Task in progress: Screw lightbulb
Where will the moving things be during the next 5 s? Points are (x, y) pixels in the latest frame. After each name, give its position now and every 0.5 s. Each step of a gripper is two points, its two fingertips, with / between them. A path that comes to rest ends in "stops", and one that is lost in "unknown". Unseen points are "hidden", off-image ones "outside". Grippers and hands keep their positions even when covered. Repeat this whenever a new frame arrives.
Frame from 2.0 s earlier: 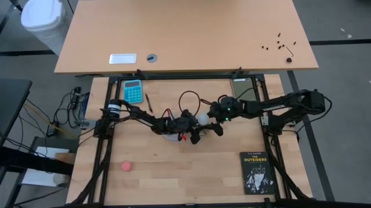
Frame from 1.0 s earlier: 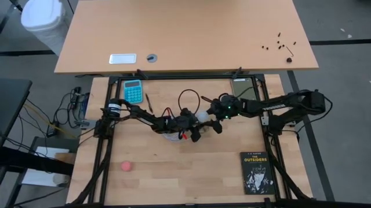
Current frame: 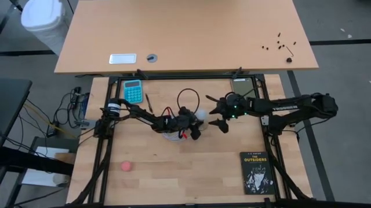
robot's right gripper: (208, 123)/(209, 113) (201, 124)/(202, 114) (212, 137)/(208, 129) (204, 124)/(205, 114) (204, 130)/(203, 121) (208, 129)/(208, 119) (201, 126)/(201, 116) (208, 136)/(206, 126) (205, 125)/(206, 115) (201, 127)/(201, 118) (211, 136)/(207, 127)

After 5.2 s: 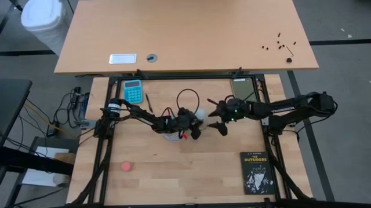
white light bulb: (200, 116) (201, 117) (200, 115) (201, 116) (203, 120) (203, 122) hidden hidden hidden hidden (201, 121)
robot's left gripper: (199, 118)/(202, 123) (200, 121)/(203, 126) (197, 118)/(201, 123) (199, 119)/(202, 124) (202, 125)/(204, 131) stops
robot's right gripper: (207, 126)/(208, 116) (202, 126)/(201, 117) (210, 136)/(207, 127) (215, 130)/(215, 120) (219, 125)/(215, 113) (210, 129)/(204, 115) (206, 134)/(199, 121) (203, 133)/(197, 121) (203, 131)/(198, 123) (203, 132)/(202, 123) (199, 132)/(202, 124)

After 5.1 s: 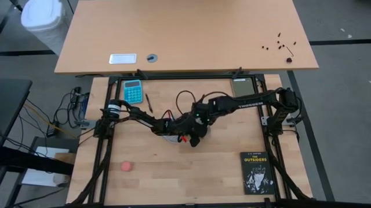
robot's left gripper: (201, 124)/(204, 130) (201, 123)/(204, 129) (200, 122)/(204, 130) (200, 121)/(204, 130) (189, 120)/(192, 130) (180, 124)/(184, 132) (182, 121)/(184, 128) (189, 103)/(191, 111) (192, 93)/(194, 100) (190, 96)/(191, 102) (192, 101)/(193, 111)
robot's right gripper: (198, 131)/(203, 124) (198, 129)/(203, 120) (203, 122)/(208, 113) (216, 116)/(222, 106) (215, 123)/(220, 116) (206, 114)/(212, 110) (204, 105)/(209, 103) (204, 101)/(208, 95) (209, 87)/(210, 79) (210, 96)/(213, 89) (209, 87)/(213, 79)

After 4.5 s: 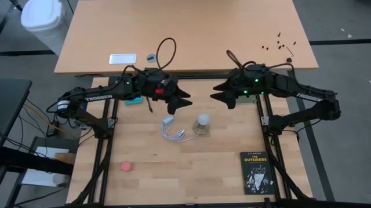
robot's left gripper: (190, 96)/(191, 102) (192, 101)/(193, 111) (186, 115)/(187, 124) (182, 118)/(185, 124) (179, 118)/(182, 124) (179, 122)/(182, 127) (187, 120)/(190, 124) (186, 122)/(189, 127) (189, 122)/(192, 128) (194, 123)/(197, 130) (196, 125)/(197, 128)
robot's right gripper: (210, 96)/(213, 89) (209, 87)/(213, 79) (205, 89)/(210, 82) (211, 88)/(213, 79) (207, 91)/(209, 82) (203, 90)/(206, 81) (208, 103)/(208, 92) (212, 102)/(212, 92) (207, 105)/(206, 95) (205, 105)/(205, 95) (205, 112)/(204, 102)

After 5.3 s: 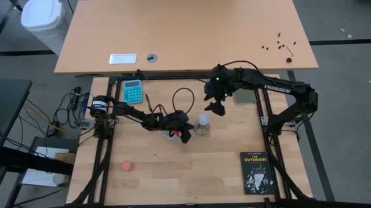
robot's left gripper: (194, 127)/(194, 127) (197, 127)/(197, 127) (196, 124)/(198, 129) (201, 124)/(204, 129) (202, 124)/(205, 129) (204, 123)/(207, 130) (203, 116)/(208, 123) stops
robot's right gripper: (205, 110)/(204, 100) (207, 112)/(205, 103) (208, 114)/(207, 105) (211, 114)/(210, 105) (215, 109)/(215, 100) (218, 112)/(218, 102) (217, 113)/(217, 103) (213, 114)/(213, 103) (208, 121)/(206, 109) (203, 123)/(200, 110) (202, 124)/(200, 112)

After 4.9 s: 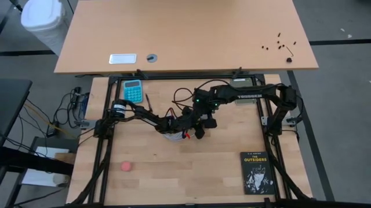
robot's right gripper: (202, 124)/(199, 111) (202, 123)/(199, 113) (203, 123)/(202, 114) (200, 123)/(204, 115) (200, 122)/(203, 114) (208, 117)/(209, 106) (211, 121)/(210, 111) (208, 125)/(208, 115) (212, 139)/(209, 130) (208, 125)/(208, 115) (208, 138)/(206, 127)

